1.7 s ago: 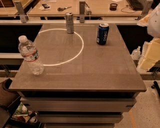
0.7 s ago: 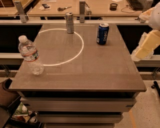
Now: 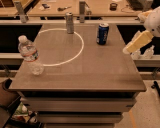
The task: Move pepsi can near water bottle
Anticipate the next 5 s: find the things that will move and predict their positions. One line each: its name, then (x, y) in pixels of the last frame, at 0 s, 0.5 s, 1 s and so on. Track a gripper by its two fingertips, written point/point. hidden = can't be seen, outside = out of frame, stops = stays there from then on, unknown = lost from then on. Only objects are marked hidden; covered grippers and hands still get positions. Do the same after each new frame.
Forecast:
white robot gripper with yellow fingers: (125, 51)/(138, 16) (118, 48)/(134, 18) (112, 46)/(129, 20) (107, 44)/(125, 21) (104, 43)/(122, 22) (101, 43)/(119, 24) (99, 42)/(116, 25) (96, 40)/(112, 26) (96, 37)/(106, 28) (97, 36)/(103, 29) (96, 35)/(102, 29)

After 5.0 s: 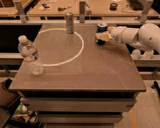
blue Pepsi can: (101, 34) (100, 34) (99, 35) (95, 37) (88, 40) (79, 45) (73, 48) (69, 50) (64, 54) (59, 58) (55, 60)
white robot gripper with yellow fingers: (96, 35)/(102, 29) (95, 36)/(101, 29) (93, 37)/(99, 29) (89, 40)/(95, 31) (82, 44)/(88, 34) (74, 50)/(79, 38) (68, 53)/(73, 41) (64, 56)/(68, 43) (58, 60)/(63, 48) (54, 64)/(58, 51) (51, 66)/(54, 53)

